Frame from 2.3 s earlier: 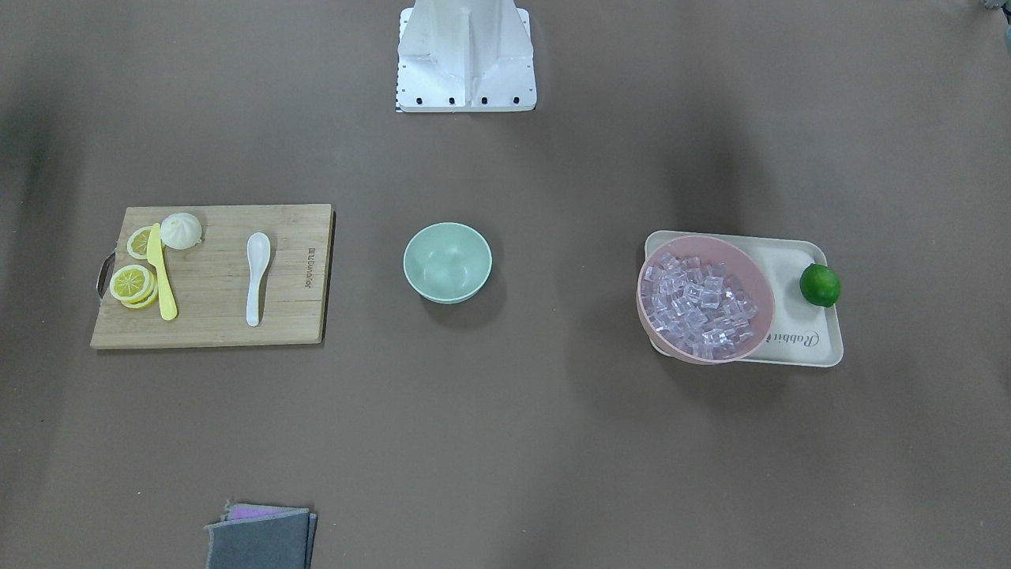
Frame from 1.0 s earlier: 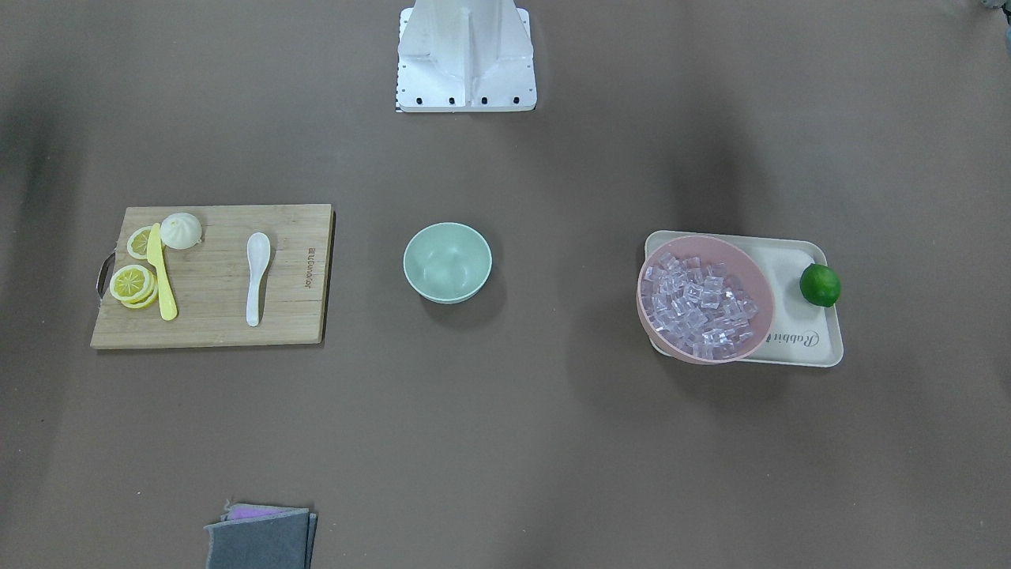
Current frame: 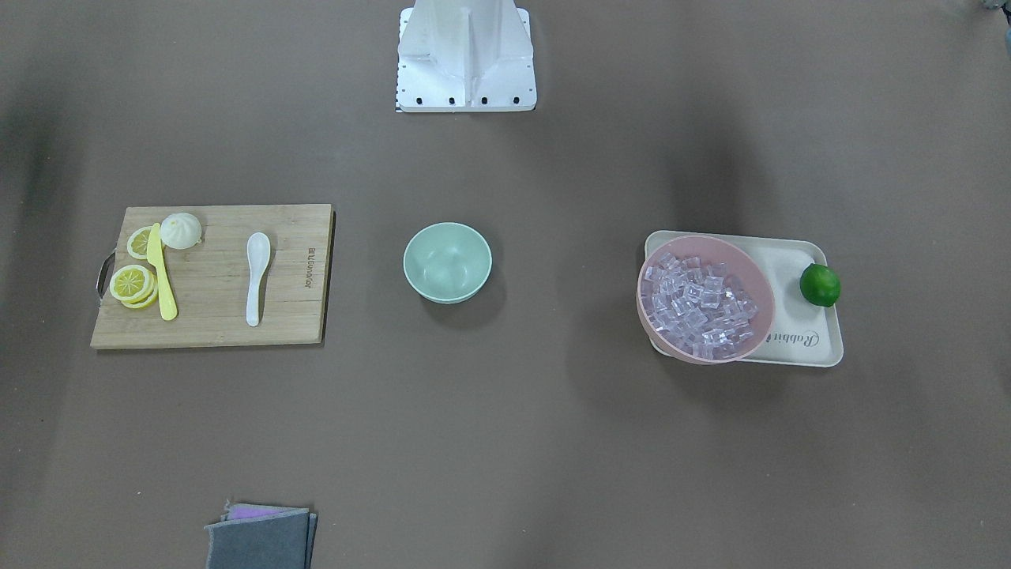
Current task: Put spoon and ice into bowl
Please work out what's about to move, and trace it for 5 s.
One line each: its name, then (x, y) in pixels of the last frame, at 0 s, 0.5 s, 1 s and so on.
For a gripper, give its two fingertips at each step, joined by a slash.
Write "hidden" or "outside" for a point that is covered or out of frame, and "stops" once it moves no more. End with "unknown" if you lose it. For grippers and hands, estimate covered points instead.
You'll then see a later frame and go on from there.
robot's left gripper: outside outside outside outside outside outside outside/(977, 258) (988, 291)/(917, 270) (947, 300)/(878, 282) (922, 304)/(855, 286) (908, 307)/(841, 288)
robot's right gripper: outside outside outside outside outside outside outside (104, 271)/(34, 286) (240, 273)/(179, 283) (282, 290)/(224, 295) (282, 299)/(228, 303)

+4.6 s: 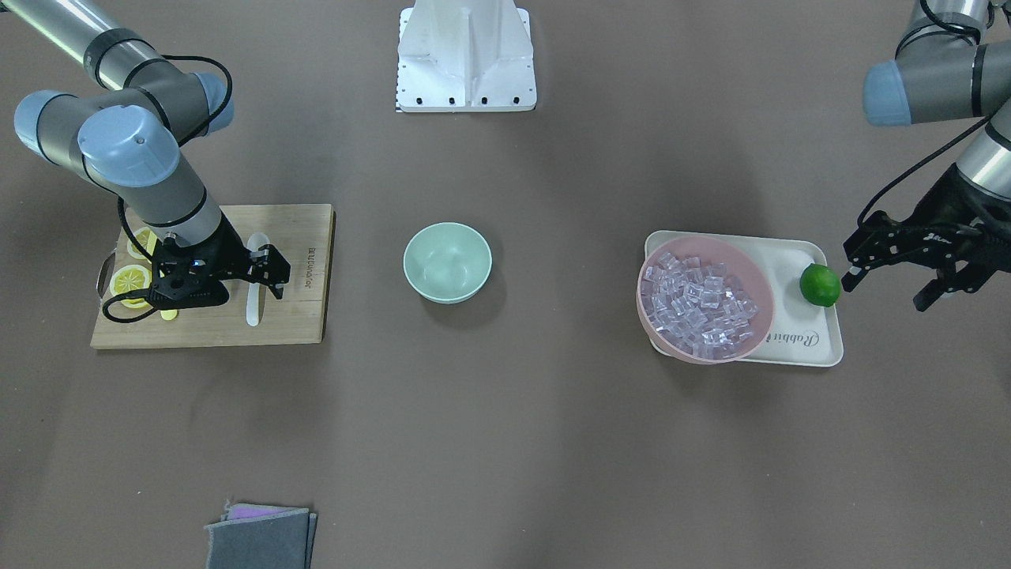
white spoon: (258, 273) (258, 273) (257, 273) (256, 273) (255, 272) (261, 272) (275, 271) (289, 270) (297, 271) (302, 272) (311, 269)
robot's left gripper: (917, 305)/(849, 287) (908, 307)/(841, 288) (906, 309)/(839, 290) (903, 312)/(836, 293) (901, 312)/(834, 292) (838, 311)/(775, 293) (767, 308)/(709, 293) (735, 303)/(688, 292) (742, 296)/(696, 285) (729, 291)/(691, 282) (716, 287)/(700, 283)
robot's right gripper: (282, 296)/(225, 300) (283, 298)/(234, 301) (286, 294)/(248, 297) (269, 295)/(259, 296) (262, 294)/(252, 295) (272, 293)/(263, 294) (287, 294)/(277, 295) (303, 293)/(292, 294) (309, 294)/(299, 295) stops

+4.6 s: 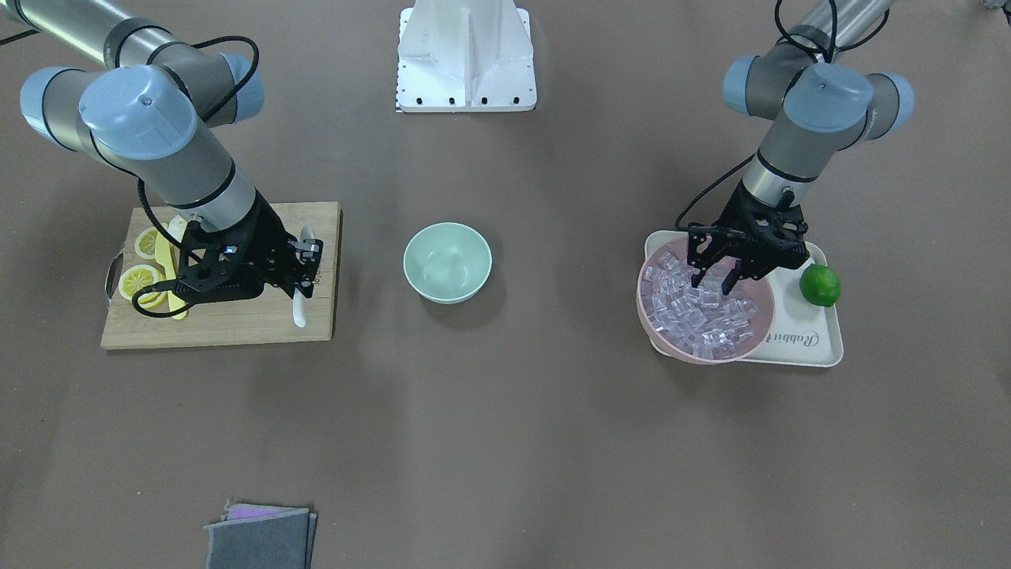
white spoon: (303, 272) (314, 268) (325, 264) (333, 260) (351, 252) (373, 249) (404, 258) (435, 267) (439, 270) stops
clear ice cube: (711, 284) (690, 275) (668, 265) (624, 257) (534, 260) (461, 265) (460, 272) stops
robot's left gripper: (725, 291)/(694, 283) (713, 282)/(697, 278) (718, 273)/(701, 267) (604, 258)/(588, 253) (491, 267)/(474, 264) (469, 266)/(452, 264) (528, 263)/(473, 251) (663, 247)/(601, 227) (759, 235)/(697, 212) (916, 232)/(852, 210) outside
robot's right gripper: (311, 295)/(301, 296) (315, 294)/(304, 295) (330, 289)/(320, 291) (345, 282)/(335, 284) (363, 276)/(353, 277) (380, 269)/(370, 271) (408, 262)/(398, 264) (448, 280)/(438, 281) (462, 283)/(439, 286) (423, 219)/(359, 232) (240, 219)/(172, 236)

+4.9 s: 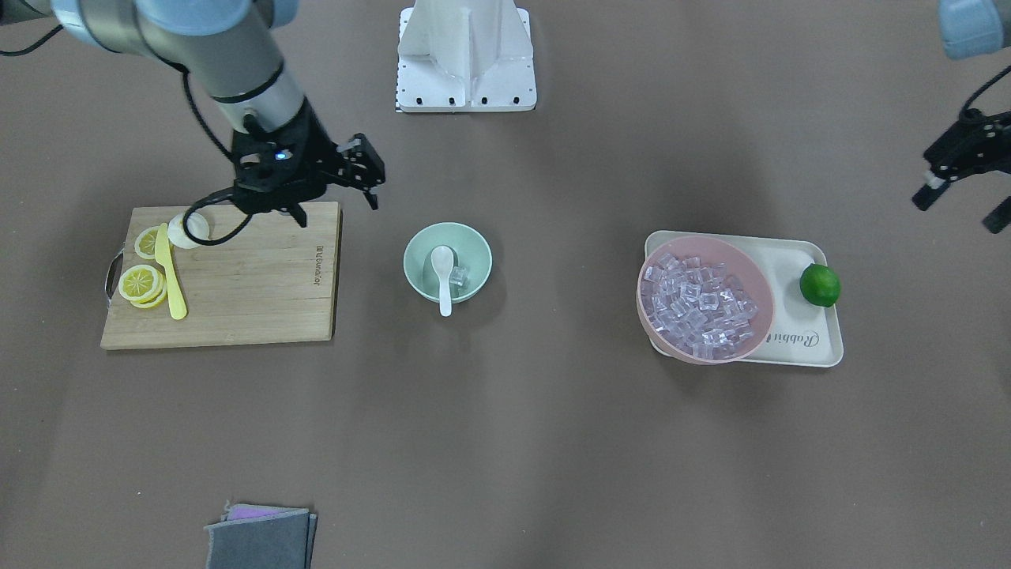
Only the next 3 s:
robot's right gripper: (273, 213)/(206, 232) (99, 238)/(26, 250) outside outside outside stops

